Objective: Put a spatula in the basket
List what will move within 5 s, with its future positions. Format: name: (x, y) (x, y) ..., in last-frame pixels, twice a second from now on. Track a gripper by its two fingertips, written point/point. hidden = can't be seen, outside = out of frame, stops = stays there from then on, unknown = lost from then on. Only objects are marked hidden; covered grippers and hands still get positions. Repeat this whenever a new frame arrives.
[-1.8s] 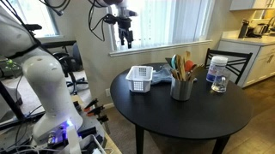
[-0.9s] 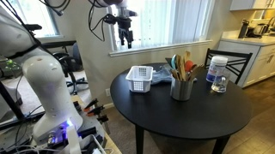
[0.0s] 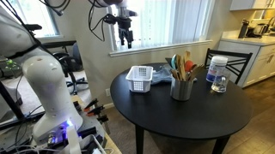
wooden spatula: (184, 71) (184, 71) (184, 71) (184, 71) (184, 71) (184, 71) (184, 71) (184, 71) (186, 70) (188, 67) (189, 56)
gripper: (130, 48)/(123, 46) (132, 50)/(126, 47) (152, 52)/(144, 49) (170, 51)/(159, 49) (183, 51)/(171, 50) (193, 49)/(180, 48) (194, 51)/(181, 50) (195, 56)/(185, 56) (193, 55)/(188, 55) (193, 54)/(192, 54) (194, 43)/(193, 43)

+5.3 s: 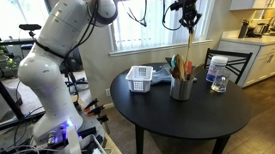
wooden spatula: (189, 47) (182, 38) (177, 31) (166, 28) (156, 35) (148, 49) (141, 58) (135, 65) (137, 75) stops
gripper: (192, 33)/(191, 33) (182, 22)/(182, 22) (177, 15)/(176, 16) (164, 6)/(163, 7) (159, 20)/(158, 20) (153, 37)/(152, 37) (138, 47)/(138, 47) (137, 54)/(136, 54) (138, 54)/(134, 54) (145, 50)/(136, 50) (145, 51)/(136, 50)

